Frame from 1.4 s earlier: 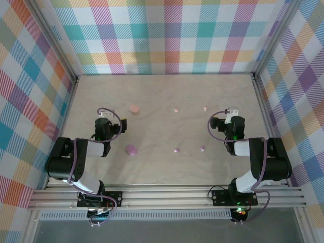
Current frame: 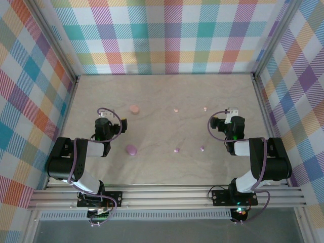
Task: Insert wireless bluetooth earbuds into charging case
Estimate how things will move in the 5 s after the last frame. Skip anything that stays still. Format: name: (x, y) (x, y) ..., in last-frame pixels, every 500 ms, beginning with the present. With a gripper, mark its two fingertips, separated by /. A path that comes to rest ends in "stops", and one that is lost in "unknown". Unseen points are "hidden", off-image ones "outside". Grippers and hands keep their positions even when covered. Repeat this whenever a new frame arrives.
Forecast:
purple charging case: (131, 150) (131, 150) (131, 150) (131, 150) (131, 150) (131, 150) (131, 150) (142, 144) (152, 139) (159, 135) (159, 140)
robot's left gripper: (107, 118)/(124, 119) (106, 118)/(123, 119) (101, 113)/(119, 112) (92, 130)/(110, 123) (98, 152)/(114, 142) (101, 156)/(116, 146) (102, 157)/(117, 146) (105, 154)/(119, 146) (113, 148)/(124, 142) (121, 131)/(133, 132) (133, 128)/(144, 139)
robot's right gripper: (216, 115)/(233, 116) (216, 115)/(233, 116) (214, 108)/(231, 107) (164, 118)/(177, 112) (127, 152)/(136, 142) (125, 155)/(134, 145) (128, 154)/(135, 145) (132, 153)/(135, 146) (149, 146)/(151, 139) (160, 138)/(162, 132) (160, 143)/(161, 137)

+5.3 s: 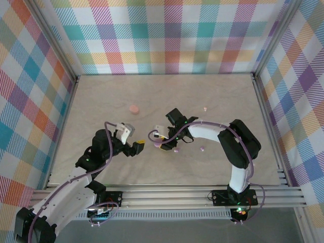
purple charging case: (159, 143) (159, 137) (160, 133) stops
robot's left gripper: (134, 130)/(145, 141) (139, 134)/(147, 147) (147, 128)/(153, 141) (156, 128)/(159, 142) (158, 126)/(162, 139) (160, 129)/(162, 140) (161, 133)/(163, 141) (162, 134)/(163, 139) (159, 133)/(161, 138) stops
robot's right gripper: (161, 145)/(161, 139) (160, 142)/(160, 135) (163, 137)/(162, 129) (164, 138)/(163, 130) (164, 137)/(163, 130) (164, 137)/(164, 129) (164, 138)/(164, 130) (165, 137)/(164, 129) (166, 136)/(166, 124) stops

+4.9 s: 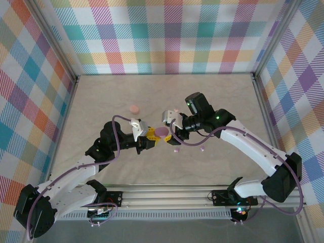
robot's right gripper: (164, 137)/(165, 123) (164, 134)/(166, 120) (164, 132)/(167, 119) (166, 124)/(170, 111) (166, 123)/(170, 110) (169, 126)/(175, 114) (187, 120)/(198, 116) (197, 136)/(204, 135) (200, 144)/(206, 144) (199, 146)/(204, 146) (200, 146)/(203, 146)

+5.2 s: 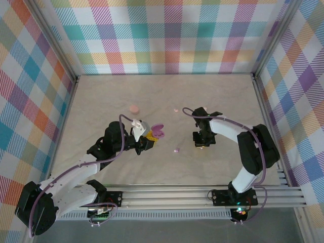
purple earbud: (201, 147) (195, 140) hidden hidden (160, 134) stops
robot's right gripper: (199, 144)/(202, 144) (193, 137)/(195, 137) (178, 127)/(180, 127) (166, 129)/(167, 129) (161, 131)/(161, 130) (162, 133)/(162, 132) stops

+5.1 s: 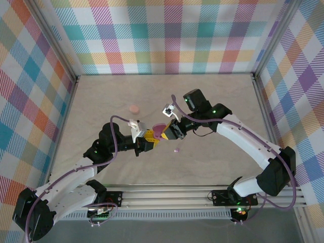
purple charging case: (160, 131) (160, 130) (159, 128) (158, 128) (158, 127) (158, 127) (153, 127) (149, 129) stops
purple earbud: (161, 136) (161, 135) (160, 133) (159, 132) (160, 131) (161, 129) (157, 129) (153, 130) stops
robot's left gripper: (157, 136)/(159, 140) (157, 135)/(159, 139) (157, 133)/(159, 137) (157, 132)/(158, 137) (156, 132)/(157, 136) (156, 132)/(158, 136) (152, 132)/(154, 136) (147, 133)/(150, 137) stops
robot's right gripper: (162, 134)/(163, 132) (161, 135)/(163, 131) (161, 131)/(163, 127) (160, 130)/(163, 126) (160, 128)/(163, 124) (163, 121)/(168, 116) (174, 125)/(180, 121) (178, 146)/(183, 145) (175, 150)/(180, 150) (174, 149)/(179, 150) (172, 144)/(177, 145)

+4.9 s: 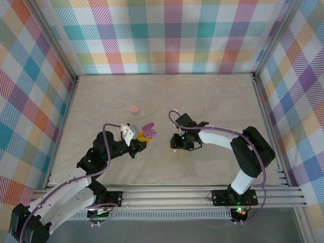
purple earbud: (176, 150) (176, 150) (176, 150) (176, 151) (174, 149) (172, 146) (172, 145) (172, 145) (172, 145) (171, 144) hidden
robot's right gripper: (172, 145)/(177, 145) (174, 145)/(179, 145) (174, 147)/(179, 147) (175, 148)/(178, 148) (172, 146)/(175, 146) (171, 142)/(173, 141) (170, 141)/(176, 140) (171, 143)/(177, 143) (170, 143)/(174, 143) (170, 142)/(172, 141) (172, 138)/(174, 138)

